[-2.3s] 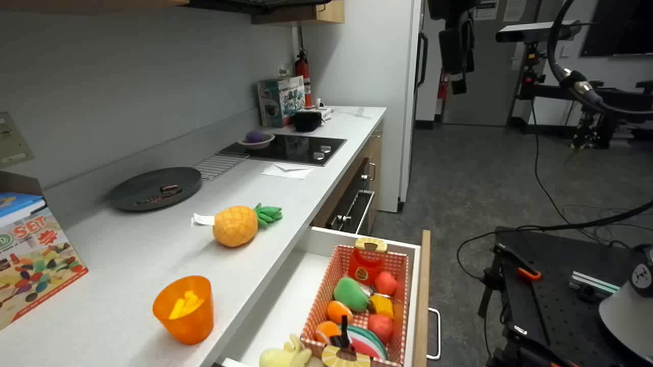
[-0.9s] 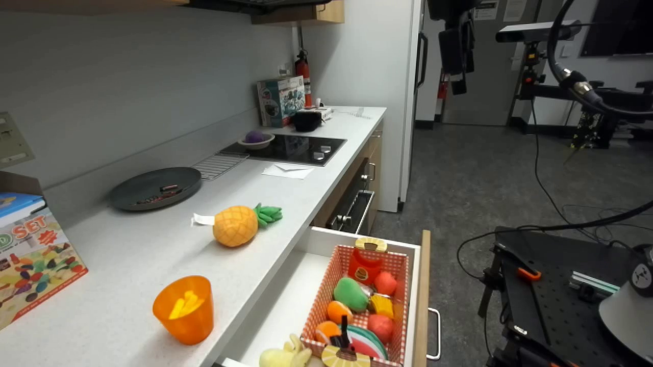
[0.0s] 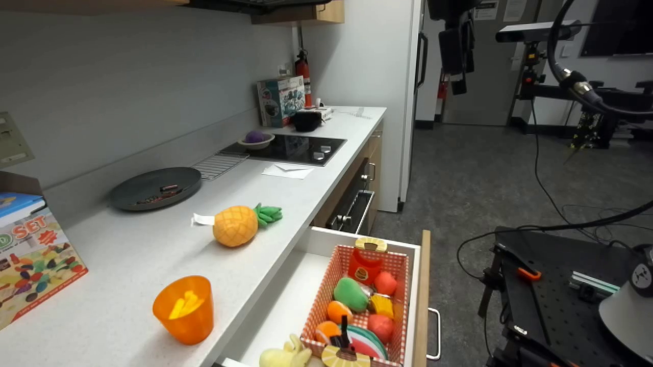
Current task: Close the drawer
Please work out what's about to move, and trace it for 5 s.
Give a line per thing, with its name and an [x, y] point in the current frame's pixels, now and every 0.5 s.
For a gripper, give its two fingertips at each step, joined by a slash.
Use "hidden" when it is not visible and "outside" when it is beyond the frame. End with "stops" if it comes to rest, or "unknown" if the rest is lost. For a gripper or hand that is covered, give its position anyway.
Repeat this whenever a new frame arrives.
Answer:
gripper: [467, 71]/[459, 91] [467, 71]/[459, 91] [467, 71]/[459, 91] [467, 71]/[459, 91] [460, 60]/[451, 79] [431, 33]/[421, 48] [431, 33]/[421, 48] [418, 66]/[411, 84] [423, 135]/[426, 157] [460, 199]/[470, 228] [485, 249]/[497, 287]

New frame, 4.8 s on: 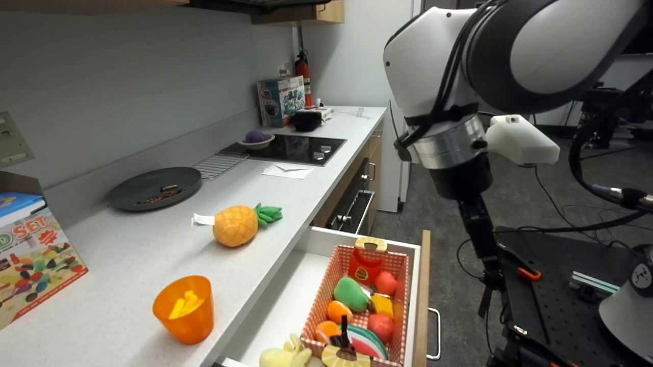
wooden drawer with metal handle: [341, 310] [341, 310] [341, 310] [341, 310] [338, 309] [334, 308] [325, 307] [303, 304] [285, 302] [276, 301] [267, 299]
gripper: [479, 229]/[490, 264] [489, 275]/[501, 317] [490, 279]/[501, 322] [493, 291]/[505, 335] [472, 313]/[478, 356] [450, 314]/[450, 354] [424, 309]/[416, 347] [387, 305]/[370, 338] [350, 295]/[324, 323] [323, 289]/[291, 312] [306, 282]/[273, 303]

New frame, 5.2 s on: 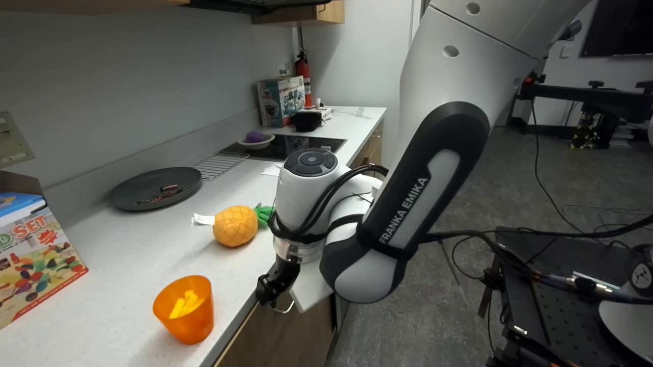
gripper: [306, 280]/[273, 302] [305, 280]/[271, 303] [317, 291]/[293, 327] [318, 291]/[294, 328] [304, 298]/[278, 331] [292, 294]/[264, 322] [292, 293]/[263, 321] [295, 261]/[271, 290] [307, 229]/[285, 255] [325, 222]/[302, 248] [327, 223]/[305, 248]

